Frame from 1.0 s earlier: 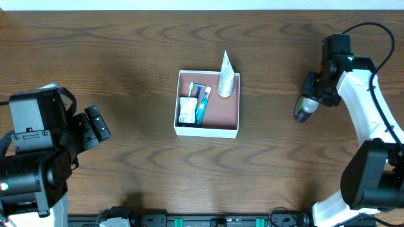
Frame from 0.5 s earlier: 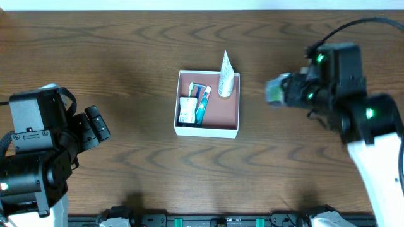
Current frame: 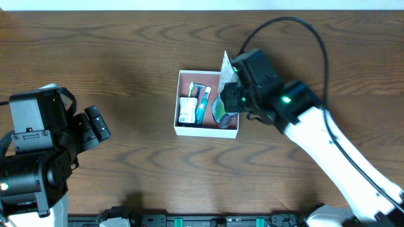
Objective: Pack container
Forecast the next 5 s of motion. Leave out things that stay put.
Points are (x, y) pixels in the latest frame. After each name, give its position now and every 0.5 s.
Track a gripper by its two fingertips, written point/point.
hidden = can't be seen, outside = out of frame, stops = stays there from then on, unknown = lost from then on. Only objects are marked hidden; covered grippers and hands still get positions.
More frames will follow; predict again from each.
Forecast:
robot's right gripper: (224, 95)/(237, 94) (225, 99)/(237, 100) (223, 97)/(241, 98) (272, 64)/(311, 69) (321, 72)/(363, 82) (317, 84)/(358, 92) (315, 106)/(357, 104) (293, 136)/(327, 132) stops

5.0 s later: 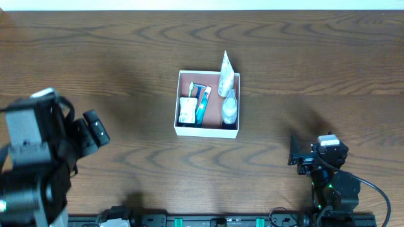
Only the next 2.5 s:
robot's left gripper: (58, 139)/(98, 120) (70, 142)/(105, 125) (103, 152)/(131, 141) (107, 155)/(135, 145) stops

